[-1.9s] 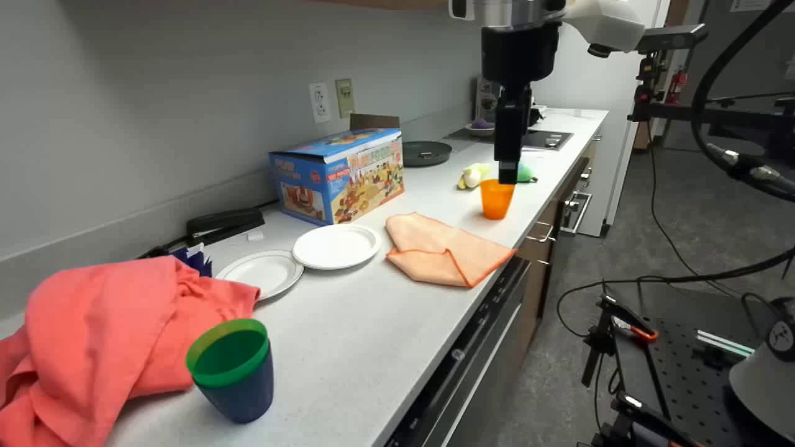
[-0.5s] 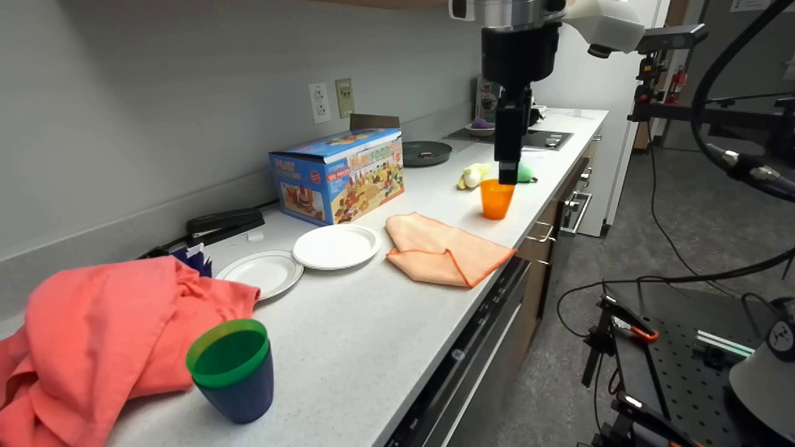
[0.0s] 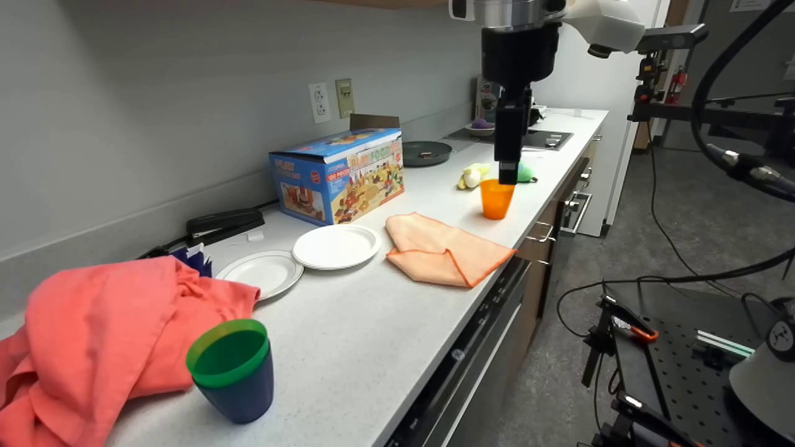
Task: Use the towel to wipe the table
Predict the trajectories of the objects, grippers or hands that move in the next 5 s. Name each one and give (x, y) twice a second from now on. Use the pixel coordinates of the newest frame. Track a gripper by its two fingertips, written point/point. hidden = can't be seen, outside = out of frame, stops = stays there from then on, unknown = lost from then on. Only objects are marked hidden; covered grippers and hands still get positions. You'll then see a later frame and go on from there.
gripper: (514, 148)/(507, 181) (514, 148)/(507, 181) (514, 148)/(507, 181) (489, 151)/(475, 180) (456, 169)/(430, 192) (454, 197)/(427, 219) (453, 199)/(426, 221) (453, 199)/(426, 221) (435, 211)/(405, 229) (431, 234)/(401, 250) (416, 244)/(391, 255)

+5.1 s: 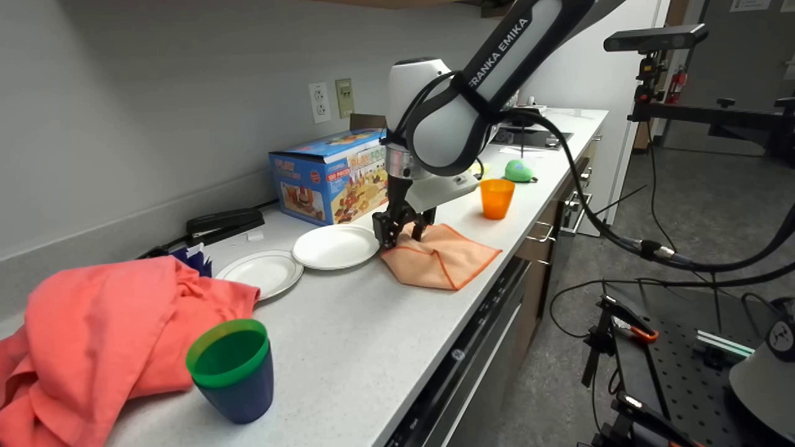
peach towel with orange trim: (436, 255) (428, 254) (417, 264) (390, 305) (370, 320) (390, 287) (410, 266) (411, 265) (390, 295) (372, 326) (365, 322)
gripper: (414, 244)/(391, 254) (400, 249)/(396, 250) (386, 264)/(383, 266) (354, 312)/(351, 315) (338, 326)/(336, 330) (362, 286)/(360, 288) (386, 261)/(384, 263) (390, 261)/(388, 263) (365, 298)/(363, 301) (341, 340)/(339, 344) (309, 339)/(308, 343)

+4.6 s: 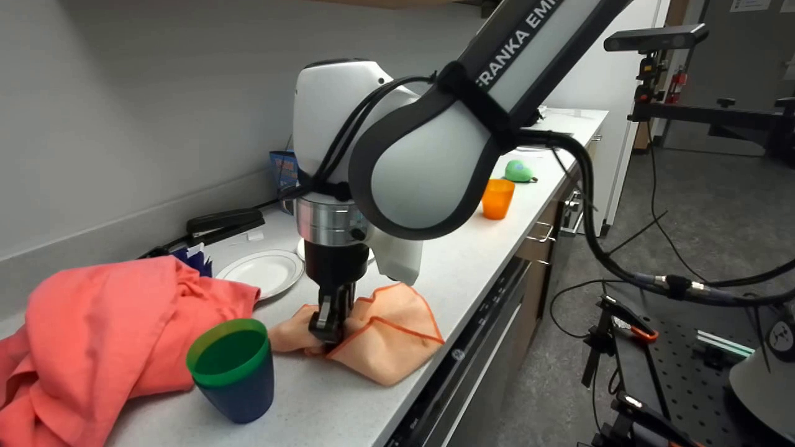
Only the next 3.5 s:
peach towel with orange trim: (369, 333) (363, 320) (358, 307) (353, 295) (358, 308) (365, 317) (374, 313) (375, 312)
gripper: (337, 344)/(335, 348) (301, 336)/(299, 339) (298, 305)/(296, 308) (329, 290)/(327, 292) (335, 308)/(334, 311) (337, 332)/(337, 337) (352, 312)/(351, 342) (343, 283)/(342, 324)

